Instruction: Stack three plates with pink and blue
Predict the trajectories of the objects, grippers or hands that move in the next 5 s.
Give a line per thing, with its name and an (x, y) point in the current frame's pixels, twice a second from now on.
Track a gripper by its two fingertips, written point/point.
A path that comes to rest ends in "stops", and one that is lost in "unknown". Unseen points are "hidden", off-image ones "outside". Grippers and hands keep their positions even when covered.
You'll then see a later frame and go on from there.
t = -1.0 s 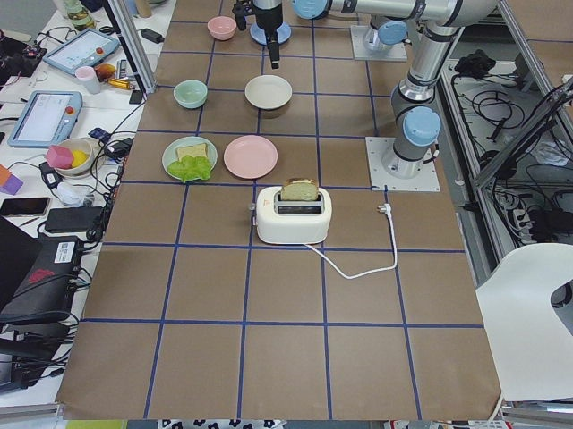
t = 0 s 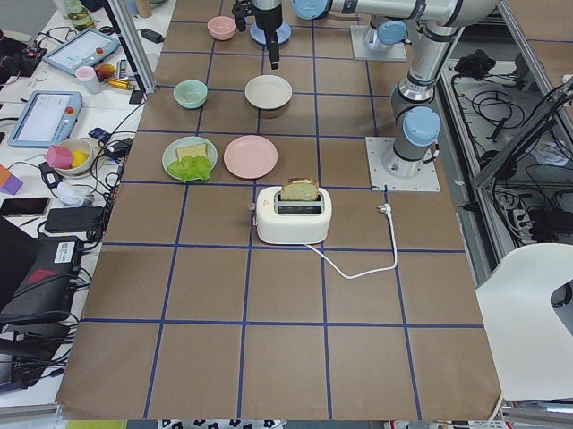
pink plate: (251, 156) (251, 156) (251, 156) (251, 156) (251, 156) (252, 154) (253, 151) (257, 129) (264, 95) (267, 86) (269, 89)
left gripper: (275, 70)/(275, 67) (268, 89)/(268, 86) (261, 108)/(261, 104) (255, 127)/(255, 122) (256, 140)/(256, 136) (255, 136)/(255, 133) (255, 133)/(255, 130) (256, 111)/(256, 108) (260, 77)/(260, 74) (264, 68)/(264, 65) (265, 71)/(264, 67)

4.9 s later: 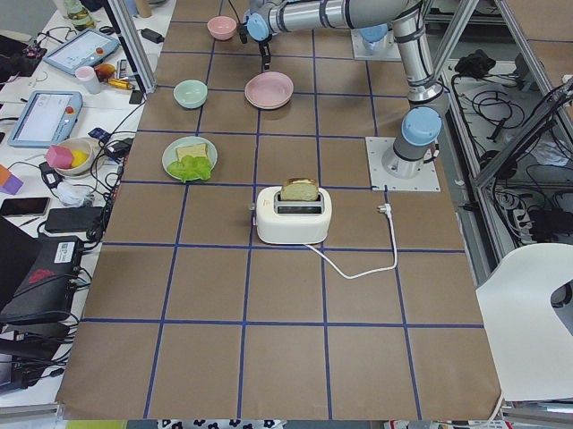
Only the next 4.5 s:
blue plate: (266, 23) (269, 31) (271, 44) (275, 67) (274, 78) (271, 83) (269, 88) stops
right gripper: (267, 10)/(267, 7) (269, 17)/(269, 14) (273, 29)/(273, 26) (276, 52)/(276, 49) (273, 60)/(273, 57) (265, 60)/(265, 57) (259, 55)/(259, 51) (261, 24)/(261, 21) stops

